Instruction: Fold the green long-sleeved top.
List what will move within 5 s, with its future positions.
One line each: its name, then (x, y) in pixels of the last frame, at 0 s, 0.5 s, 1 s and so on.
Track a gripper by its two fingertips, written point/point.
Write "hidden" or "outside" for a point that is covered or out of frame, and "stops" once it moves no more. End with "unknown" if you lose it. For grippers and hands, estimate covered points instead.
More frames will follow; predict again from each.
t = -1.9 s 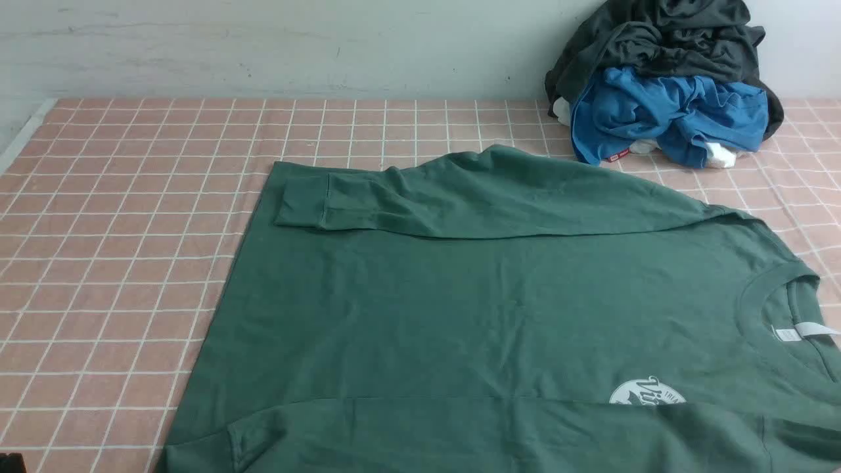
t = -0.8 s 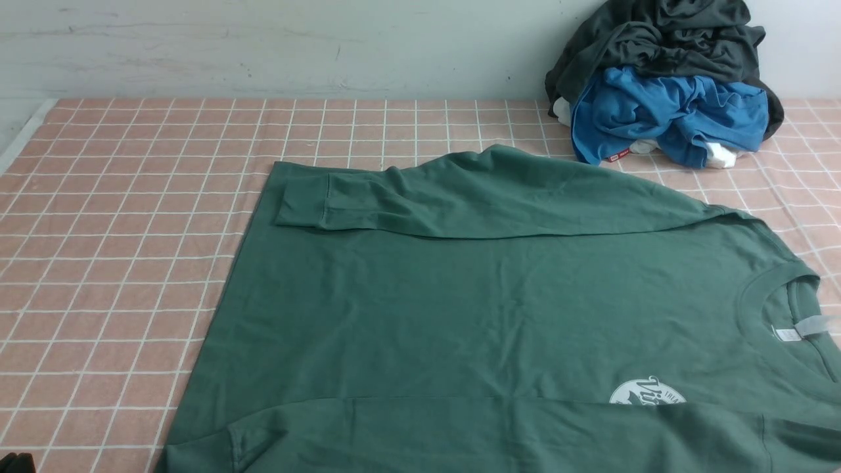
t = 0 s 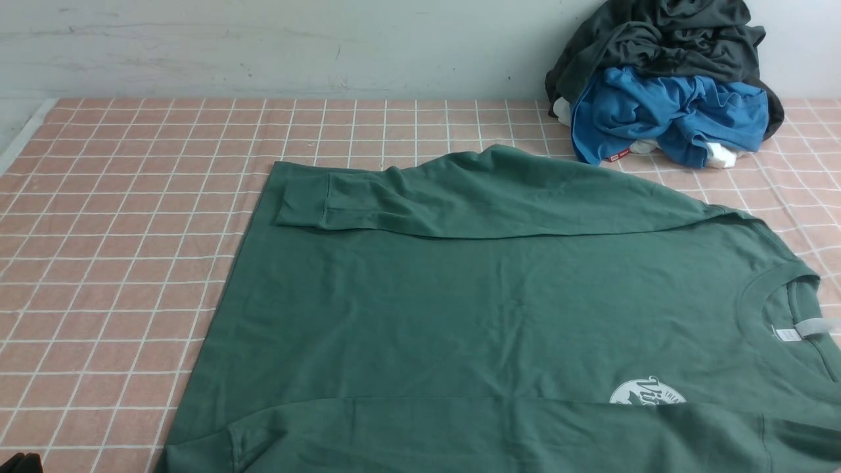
robot's left gripper: (31, 472)/(31, 472) (31, 472)/(31, 472) (40, 452)/(40, 452) (24, 406)/(24, 406) outside (142, 439)/(143, 440) (204, 441)/outside (222, 423)/(250, 453) (248, 441)/(253, 445) (296, 249)/(299, 251) (299, 240)/(301, 242)
robot's right gripper: outside outside outside outside outside (779, 359)/(779, 359) outside outside (737, 466)/(737, 466) (728, 450)/(728, 450) (728, 449)/(728, 449)

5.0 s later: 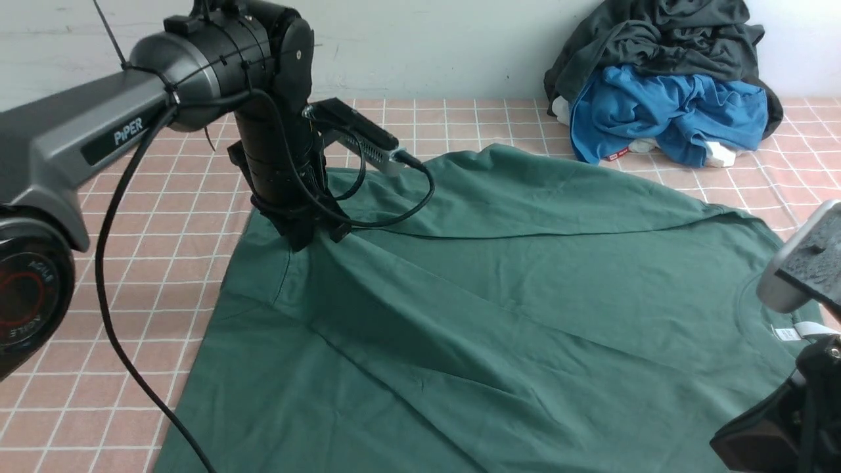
robot's left gripper: (299, 240)/(301, 242) (281, 206)/(312, 227) (297, 206)/(324, 231) (312, 211)/(331, 227) (324, 212)/(326, 213) (298, 171)/(301, 172) (260, 341)/(262, 344) (289, 389)/(317, 428) outside outside outside
robot's right gripper: (728, 449)/(728, 449) (724, 434)/(724, 434) (713, 398)/(713, 397) (712, 396)/(712, 396) (715, 403)/(715, 403) (718, 394)/(718, 394) (704, 412)/(704, 412) (728, 461)/(730, 457) outside outside outside/(787, 463)

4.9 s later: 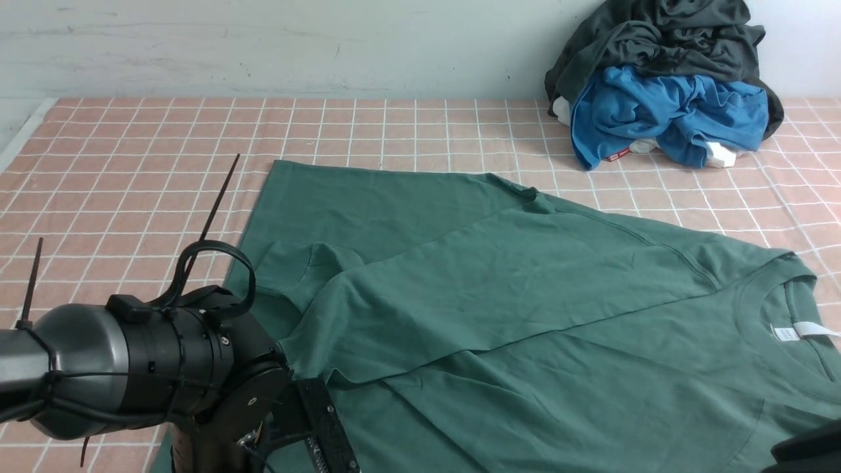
green long-sleeved top: (501, 343) (501, 343) (501, 343) (501, 343) (501, 343) (501, 343) (494, 330) (484, 296) (478, 278) stops
robot's left gripper: outside outside outside outside outside outside outside (198, 243)/(199, 245) (253, 313)/(254, 315) (247, 388)/(251, 400) (273, 380)/(287, 426)
robot's right gripper: outside/(783, 467) outside/(746, 456) outside/(683, 456) outside/(693, 441) outside/(719, 464) outside/(693, 421) (709, 448)/(708, 445) (682, 215)/(683, 212) (653, 205)/(654, 203) (640, 205)/(641, 203) (639, 204)/(640, 203)

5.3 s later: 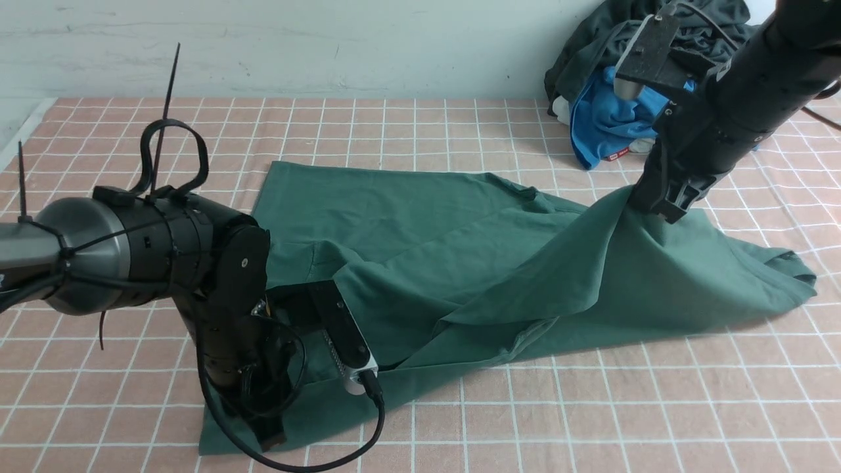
green long-sleeved top: (473, 280) (471, 275) (480, 251) (486, 235) (490, 227) (499, 231) (507, 235) stops
robot's left gripper: (266, 403)/(272, 420) (253, 393)/(253, 393) (233, 190)/(234, 192) (253, 120)/(254, 121) (265, 145)/(266, 146) (254, 141)/(270, 152) (321, 189)/(339, 197) (334, 252)/(334, 252) (318, 244)/(318, 244) (291, 240)/(291, 240) (287, 236)/(287, 236)
robot's right gripper: (639, 205)/(640, 203) (640, 204)/(640, 202) (654, 182)/(655, 180) (650, 122)/(652, 121) (627, 155)/(629, 154) (617, 167)/(640, 151) (602, 131)/(640, 119) (647, 167)/(686, 155) (531, 208)/(564, 200) (516, 202)/(542, 194) (569, 121)/(597, 120)

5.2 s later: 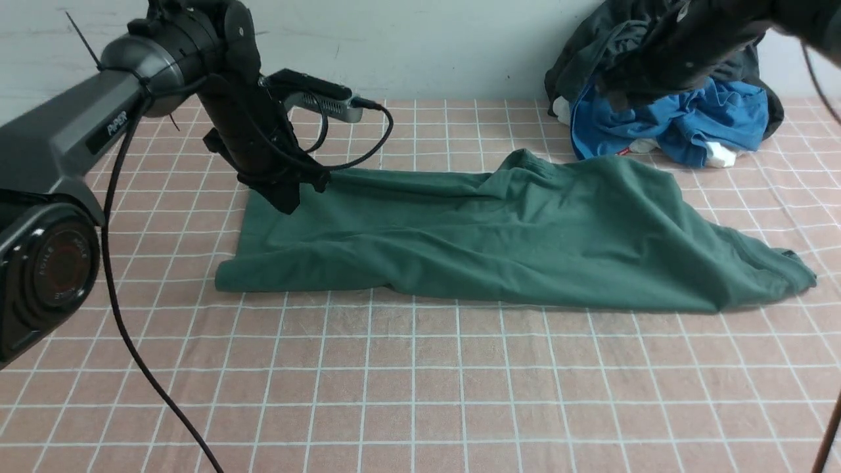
green long-sleeved top: (513, 236) (513, 236) (513, 236) (522, 232) (545, 221) (568, 210) (530, 242) stops
robot's left gripper: (293, 209)/(293, 209) (279, 268)/(279, 268) (280, 282)/(280, 282) (280, 283)/(280, 283) (256, 232)/(256, 232) (210, 127)/(210, 127) (184, 101)/(185, 101) (250, 115)/(250, 115) (99, 85)/(99, 85) (19, 376)/(19, 376) outside
robot's right gripper: (619, 107)/(649, 99) (731, 182)/(764, 178) (771, 270)/(812, 275) (750, 280)/(798, 286) outside (635, 54)/(644, 52) (408, 153)/(438, 148) (547, 147)/(584, 129) (698, 43)/(699, 42) outside outside

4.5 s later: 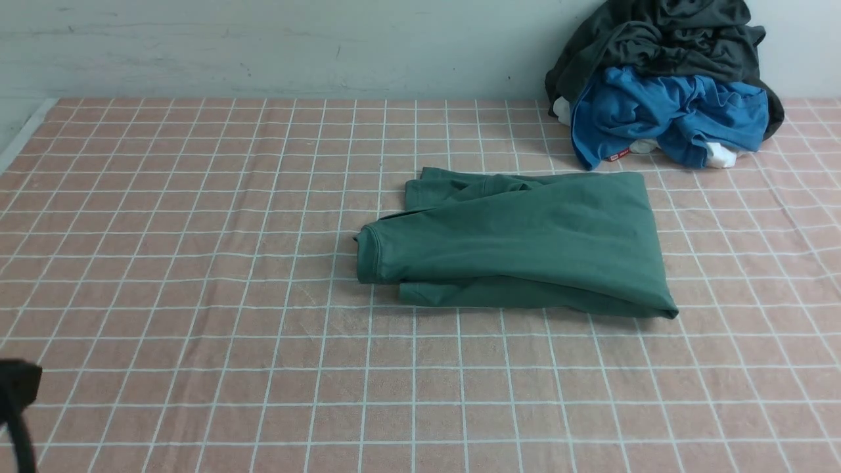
robot's left gripper: (19, 376)/(19, 376) outside outside outside outside outside outside outside (8, 454)/(9, 455) (30, 450)/(30, 450) (35, 472)/(35, 472)

